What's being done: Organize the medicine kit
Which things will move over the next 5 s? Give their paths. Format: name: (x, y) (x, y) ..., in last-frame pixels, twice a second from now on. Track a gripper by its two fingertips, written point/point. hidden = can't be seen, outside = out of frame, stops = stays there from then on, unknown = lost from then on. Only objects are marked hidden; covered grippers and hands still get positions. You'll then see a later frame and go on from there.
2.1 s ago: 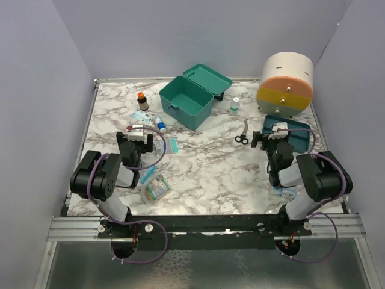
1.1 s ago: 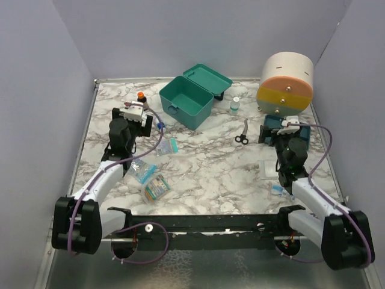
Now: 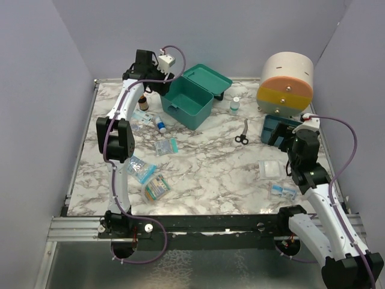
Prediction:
teal medicine box with hinged lid: (195, 96) (195, 96) (195, 94) (195, 88) (204, 108) (203, 110) (195, 122) (193, 126) (197, 127) (200, 127) (202, 126)
robot's left gripper: (157, 83)/(168, 90) (163, 89)/(166, 92) (166, 92)/(166, 92) (164, 86)/(165, 86) (176, 109)/(176, 109) (172, 117)/(172, 117) (168, 133)/(169, 133) (168, 139)/(169, 139) (173, 140)/(174, 140) (177, 139)/(178, 139) (177, 139)/(178, 139)

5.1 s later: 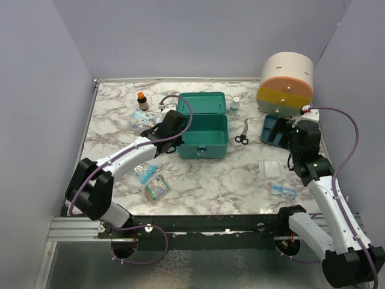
robot's left gripper: (177, 139)/(178, 139) (173, 140)/(183, 139) (170, 136)/(186, 136) (158, 118)/(180, 120) (123, 110)/(145, 111) (132, 110)/(151, 112) (134, 106)/(153, 107) (135, 105)/(153, 106) (135, 104)/(152, 104) (137, 103)/(145, 102) (139, 95)/(147, 98)
robot's right gripper: (272, 129)/(295, 134) (272, 131)/(294, 137) (271, 131)/(293, 136) (268, 127)/(290, 132) (269, 109)/(292, 114) (269, 106)/(291, 111) (272, 109)/(295, 114) (274, 113)/(297, 119) (277, 114)/(301, 121) (280, 115)/(303, 124) (278, 118)/(300, 127)

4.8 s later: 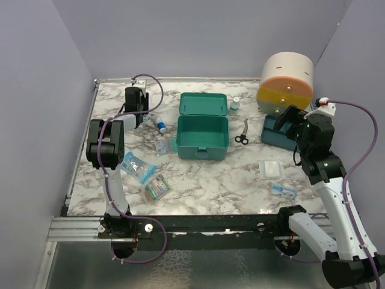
robot's left gripper: (136, 105)/(144, 106) (150, 91)/(156, 97) (183, 117)/(184, 125) (186, 128)/(186, 136) (188, 133)/(188, 141) (184, 133)/(183, 141) (186, 126)/(184, 141) (192, 110)/(193, 127) (169, 92)/(180, 108) (166, 91)/(183, 104) (168, 92)/(185, 104)
robot's right gripper: (279, 116)/(301, 125) (275, 119)/(297, 128) (276, 121)/(297, 131) (278, 124)/(298, 135) (277, 126)/(298, 137) (278, 127)/(298, 138) (278, 129)/(298, 139) (267, 128)/(288, 134) (246, 121)/(266, 122) (237, 113)/(257, 114) (232, 107)/(251, 108)

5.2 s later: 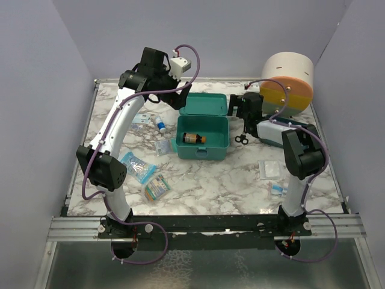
robot's left gripper: (169, 92)/(185, 104) (169, 91)/(186, 104) (169, 91)/(186, 103) (169, 90)/(186, 103) (168, 91)/(185, 103) (152, 86)/(172, 95) (143, 90)/(163, 96) (132, 97)/(152, 101) (128, 98)/(148, 100) stops
robot's right gripper: (231, 107)/(250, 107) (228, 106)/(246, 106) (228, 107)/(244, 108) (233, 108)/(239, 108) (238, 97)/(246, 97) (233, 92)/(241, 90) (208, 110)/(214, 104) (205, 127)/(208, 119) (203, 140)/(205, 131) (203, 143)/(204, 134) (200, 142)/(201, 134)

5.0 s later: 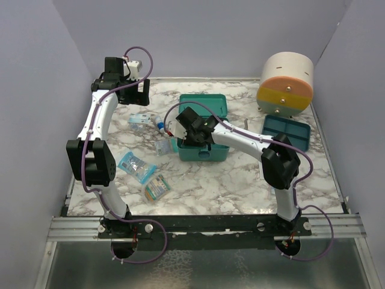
white and blue tube: (160, 124) (160, 124) (160, 124) (160, 124) (159, 124) (158, 124) (166, 106) (184, 112) (192, 131) (192, 140) (192, 146)
robot's left gripper: (129, 99)/(149, 102) (130, 103)/(149, 106) (131, 104)/(150, 106) (143, 116)/(161, 115) (156, 128)/(169, 124) (160, 125)/(162, 124) (157, 105)/(158, 105) (194, 113)/(194, 114) (193, 134)/(193, 135) (192, 142)/(192, 143) (194, 149)/(194, 150)
robot's right gripper: (200, 142)/(201, 134) (198, 142)/(201, 130) (197, 140)/(202, 124) (196, 84)/(217, 67) (213, 82)/(239, 69) (215, 87)/(241, 76) (225, 87)/(251, 81) (234, 84)/(260, 80) (239, 87)/(265, 84) (261, 85)/(288, 86) (265, 83)/(293, 85)

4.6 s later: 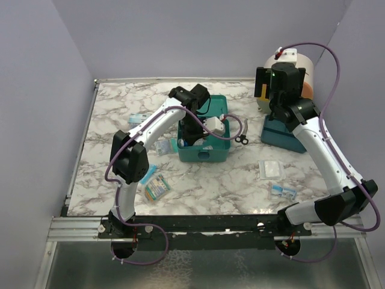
white and blue tube: (191, 142) (192, 147) (192, 151) stops
white gauze packet: (271, 169) (271, 169) (271, 169) (271, 169) (271, 169) (271, 169) (271, 169) (271, 169) (271, 170) (271, 153) (253, 120)
robot's left gripper: (192, 144)/(192, 145) (194, 149)/(194, 150) (195, 143)/(195, 156) (196, 134)/(197, 149) (192, 110)/(197, 127) (160, 102)/(173, 112) stops
robot's right gripper: (262, 84)/(289, 85) (267, 83)/(294, 84) (269, 85)/(297, 87) (270, 86)/(297, 88) (268, 94)/(294, 96) (263, 125)/(287, 128) (261, 154)/(283, 156) (258, 158)/(279, 161) (261, 171)/(274, 174) (266, 159)/(267, 159) (252, 109)/(253, 110)

